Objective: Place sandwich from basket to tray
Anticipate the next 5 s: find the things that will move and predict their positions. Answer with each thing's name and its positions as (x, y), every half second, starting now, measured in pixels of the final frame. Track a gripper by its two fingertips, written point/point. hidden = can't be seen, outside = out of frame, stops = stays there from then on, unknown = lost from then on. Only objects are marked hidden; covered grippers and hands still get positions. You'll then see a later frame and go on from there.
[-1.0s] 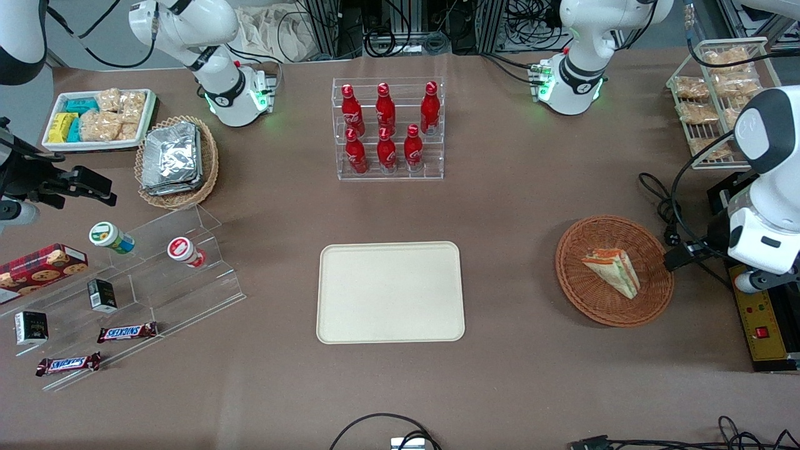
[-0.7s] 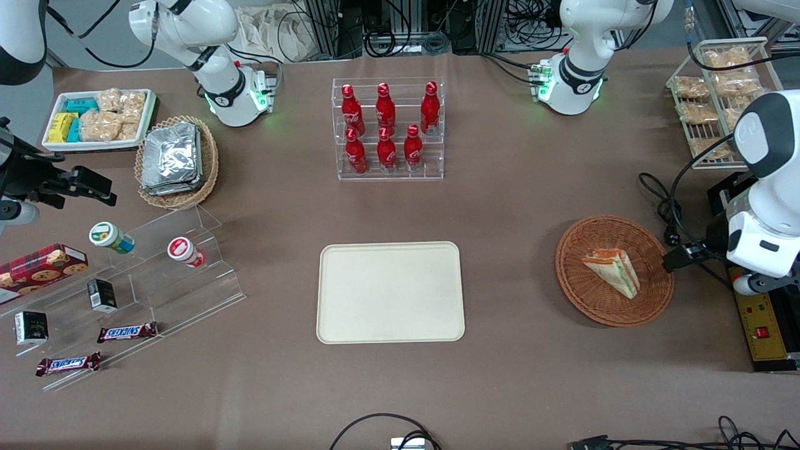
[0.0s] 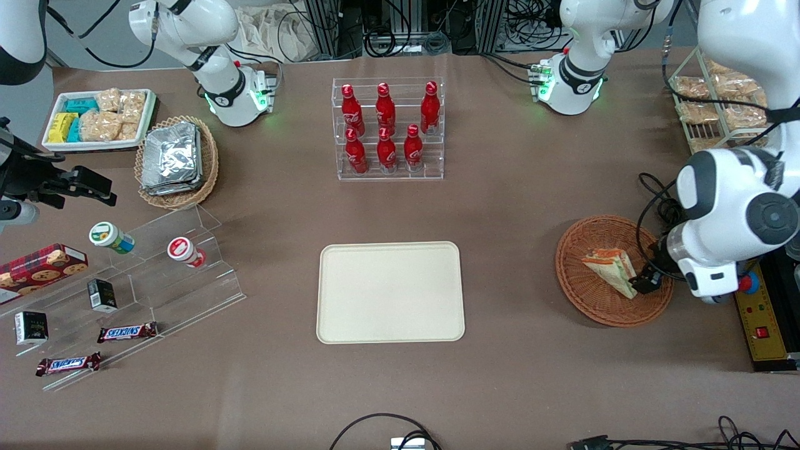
wrapped triangular sandwich: (612, 270) (612, 270) (612, 270) (591, 279) (568, 288) (491, 307) (450, 302) (443, 299) stops
gripper: (634, 281)/(651, 249) (612, 278)/(626, 247) (606, 274)/(617, 251) (623, 271)/(629, 261) (574, 275)/(582, 272) (488, 288)/(496, 288) (443, 288)/(450, 287) (444, 286)/(449, 285) (435, 288)/(457, 286) (465, 284)/(504, 276) (522, 234)/(565, 228)

